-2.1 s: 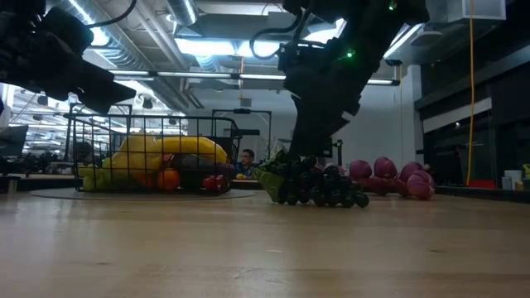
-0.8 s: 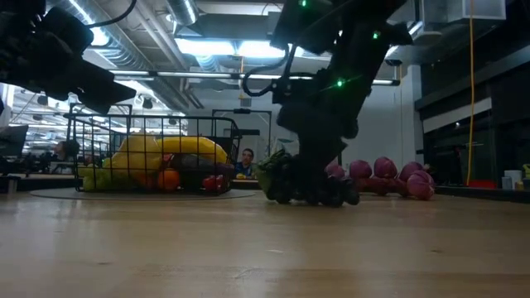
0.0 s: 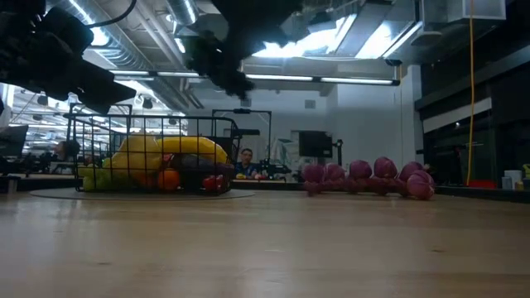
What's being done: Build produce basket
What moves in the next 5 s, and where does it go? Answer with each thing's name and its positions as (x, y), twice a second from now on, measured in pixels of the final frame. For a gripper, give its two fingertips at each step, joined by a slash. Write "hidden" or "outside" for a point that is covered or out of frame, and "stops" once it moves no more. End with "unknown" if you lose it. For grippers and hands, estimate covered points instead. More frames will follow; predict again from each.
dark grape bunch: (216, 65) (195, 72) (192, 140) (191, 149) stops
robot's right gripper: (221, 69)/(222, 69) (193, 68)/(196, 71) (188, 64)/(202, 75) (230, 64)/(243, 70) (306, 97)/(312, 96) (344, 117)/(349, 116) (386, 141)/(388, 140) (376, 96)/(384, 97) (363, 144)/(374, 145) (370, 181)/(380, 179) (371, 193)/(381, 193)

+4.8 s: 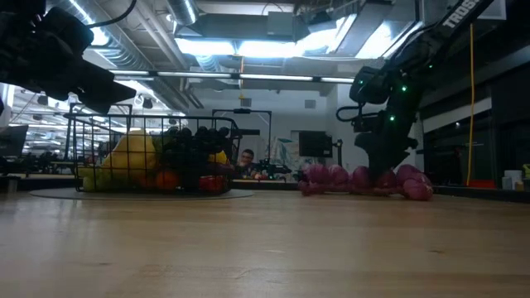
string of purple onions: (367, 180) (386, 179) (368, 178) (341, 132) (314, 85) (263, 38) (204, 55) (186, 83) (186, 88) (185, 88) (181, 107)
robot's right gripper: (371, 191)/(381, 188) (392, 202)/(401, 201) (370, 194)/(379, 194) (361, 183)/(367, 183) (324, 108)/(330, 112) (272, 49)/(277, 56) (208, 70)/(215, 78) (202, 97)/(211, 104) (201, 101)/(210, 109) (198, 98)/(207, 105) (192, 102)/(206, 114)

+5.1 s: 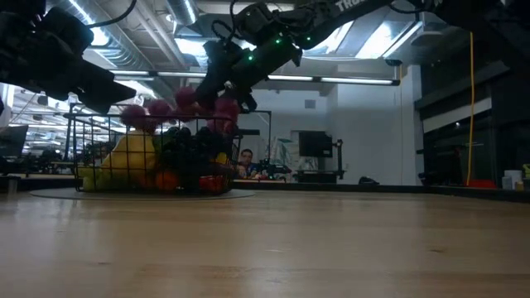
string of purple onions: (181, 112) (176, 108) (176, 107) (167, 121) stops
robot's right gripper: (190, 100)/(204, 112) (189, 97)/(199, 108) (193, 108)/(204, 108) (185, 99)/(198, 97) (209, 97)/(224, 90) (255, 75)/(267, 72) (327, 102)/(335, 95) (400, 107)/(408, 102) (418, 117)/(425, 121) (422, 141)/(420, 149) (408, 93)/(397, 112)

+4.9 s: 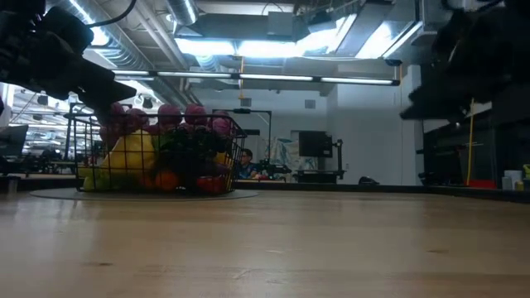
robot's right gripper: (406, 106)/(400, 123) (414, 84)/(397, 104) (413, 84)/(398, 105) (414, 79)/(398, 100) (401, 53)/(390, 75) (422, 45)/(403, 66) (450, 56)/(421, 74) (451, 56)/(421, 74) (449, 57)/(420, 75) (445, 60)/(418, 77) (445, 60)/(417, 77)

